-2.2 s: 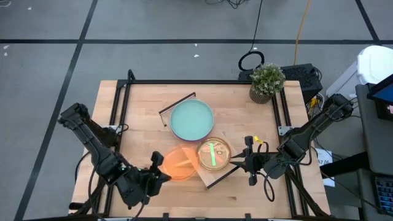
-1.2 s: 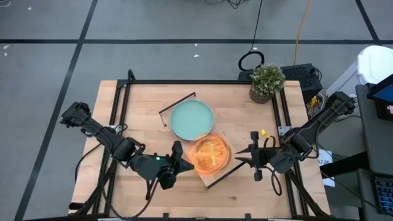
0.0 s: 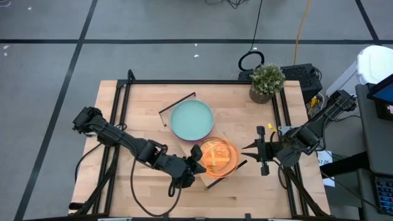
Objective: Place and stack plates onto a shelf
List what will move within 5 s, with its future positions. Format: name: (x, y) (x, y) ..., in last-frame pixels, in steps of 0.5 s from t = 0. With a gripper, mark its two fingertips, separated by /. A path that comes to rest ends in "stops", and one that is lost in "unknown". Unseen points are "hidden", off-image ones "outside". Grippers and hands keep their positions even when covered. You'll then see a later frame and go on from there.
orange plastic spoon: (219, 160) (217, 157) (215, 155) stops
robot's left gripper: (205, 170)/(205, 170) (205, 167)/(205, 167) (206, 165)/(205, 166) (204, 164)/(204, 165) (204, 165)/(203, 167) (204, 162)/(203, 169) (198, 148)/(198, 156) (187, 141)/(186, 145) (166, 136)/(166, 138) (160, 135)/(160, 137) (158, 138)/(158, 138)
robot's right gripper: (241, 153)/(241, 149) (242, 153)/(241, 149) (241, 153)/(241, 149) (241, 153)/(241, 149) (241, 153)/(241, 149) (241, 153)/(241, 149) (238, 152)/(238, 149) (245, 142)/(245, 142) (248, 140)/(248, 140) (248, 139)/(248, 139) (245, 137)/(245, 137)

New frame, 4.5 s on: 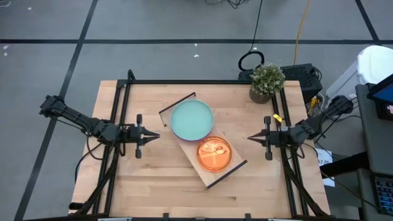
robot's left gripper: (160, 135)/(160, 137) (158, 138)/(158, 138) (156, 138)/(156, 138) (156, 138)/(156, 138) (155, 137)/(155, 137) (150, 133)/(150, 133) (152, 134)/(152, 134) (152, 128)/(152, 128) (153, 129)/(153, 129) (152, 129)/(152, 129) (153, 136)/(153, 136)
robot's right gripper: (248, 139)/(248, 139) (245, 137)/(245, 137) (243, 138)/(243, 138) (241, 135)/(241, 135) (243, 133)/(243, 133) (243, 133)/(243, 133) stops

